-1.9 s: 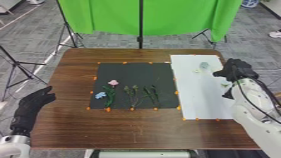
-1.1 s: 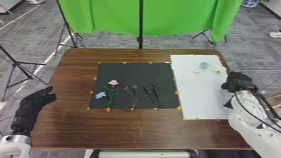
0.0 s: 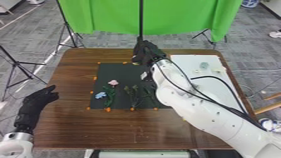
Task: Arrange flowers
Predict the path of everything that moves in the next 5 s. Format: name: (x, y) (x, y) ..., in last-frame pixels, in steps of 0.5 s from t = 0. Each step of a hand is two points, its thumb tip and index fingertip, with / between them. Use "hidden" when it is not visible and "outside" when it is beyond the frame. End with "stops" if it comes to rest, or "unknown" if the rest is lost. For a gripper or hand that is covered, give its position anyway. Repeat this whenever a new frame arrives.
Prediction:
pale blue flower head: (137, 62) (130, 67) (129, 75) (129, 80) hidden hidden hidden (130, 86) stops
small cream flower head: (197, 71) (197, 71) (197, 71) (197, 71) (197, 71) hidden hidden hidden hidden hidden (155, 71)
right robot hand: (133, 60)/(136, 59) (129, 70)/(129, 64) (126, 78)/(126, 72) (126, 82)/(126, 76) (128, 85)/(128, 79) (148, 80)/(151, 73) (167, 75)/(174, 68) (184, 73)/(193, 65) (192, 76)/(196, 71) (185, 74)/(188, 69) (155, 73)/(155, 66)

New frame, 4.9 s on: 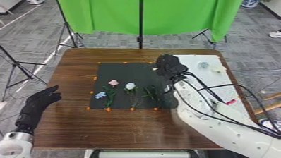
small cream flower head: (156, 69) (151, 78) (145, 86) (141, 93) stops
large white flower head: (218, 69) (218, 69) (218, 69) (218, 69) (218, 69) hidden hidden hidden hidden (160, 67) (155, 75)
left robot hand: (61, 96)/(58, 86) (61, 96)/(59, 86) (62, 95)/(59, 86) (62, 95)/(60, 86) (61, 96)/(58, 87) (58, 97)/(56, 88) (58, 98)/(56, 89) (58, 99)/(56, 90) (58, 100)/(56, 92) stops
right robot hand: (156, 72)/(156, 65) (150, 77)/(151, 71) (144, 83)/(145, 76) (139, 87)/(140, 80) (156, 68)/(161, 60) (197, 65)/(206, 57) (211, 72)/(217, 65) (212, 73)/(215, 68) (189, 67)/(192, 62) (159, 69)/(160, 62) (155, 77)/(155, 70)

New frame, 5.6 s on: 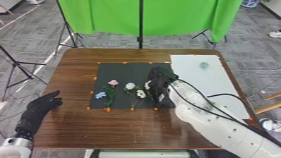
grey-green flower head: (204, 65) hidden hidden (204, 65) hidden hidden hidden (161, 89) stops
left robot hand: (62, 101)/(59, 92) (62, 100)/(59, 91) (62, 100)/(59, 90) (61, 99)/(59, 90) (62, 99)/(60, 90) (62, 99)/(60, 90) (64, 97)/(61, 88) (65, 96)/(63, 87) (64, 95)/(62, 86) (60, 91)/(56, 81) (58, 89)/(54, 79)
right robot hand: (149, 88)/(149, 80) (155, 75)/(158, 67) (161, 62)/(168, 54) (194, 62)/(204, 54) (198, 68)/(202, 63) (195, 63)/(198, 65) (179, 81)/(181, 77) (169, 91)/(168, 83) (187, 71)/(185, 61) (213, 56)/(218, 37) (210, 89)/(219, 72)

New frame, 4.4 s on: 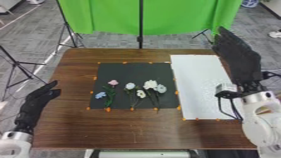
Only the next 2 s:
left robot hand: (60, 91)/(57, 82) (58, 88)/(53, 79) (59, 90)/(56, 81) (52, 91)/(48, 82) (51, 90)/(47, 80)
right robot hand: (213, 47)/(218, 29) (210, 90)/(219, 72) (210, 85)/(220, 70) (215, 86)/(226, 71) (214, 83)/(225, 69)

